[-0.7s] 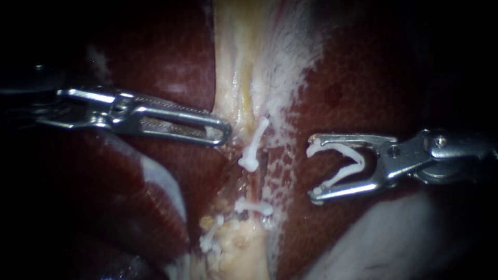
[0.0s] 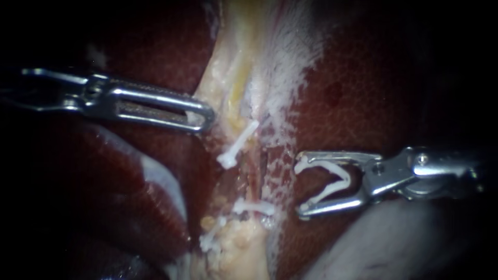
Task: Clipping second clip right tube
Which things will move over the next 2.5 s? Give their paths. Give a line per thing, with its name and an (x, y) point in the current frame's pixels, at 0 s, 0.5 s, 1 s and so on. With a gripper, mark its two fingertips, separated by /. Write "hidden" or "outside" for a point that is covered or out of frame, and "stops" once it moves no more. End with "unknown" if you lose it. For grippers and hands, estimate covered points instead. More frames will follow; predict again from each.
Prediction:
white surgical clip: (323, 184) (290, 191) (265, 197) (258, 206) (257, 211) (257, 213)
pale gallbladder tissue: (237, 68) (226, 72) stops
left gripper: (213, 121)/(212, 114) (192, 117)/(191, 110) stops
right gripper: (296, 157)/(300, 215) (268, 166)/(261, 221) (251, 173)/(240, 226) (242, 183)/(233, 236) (240, 189)/(233, 239) (235, 204)/(231, 226)

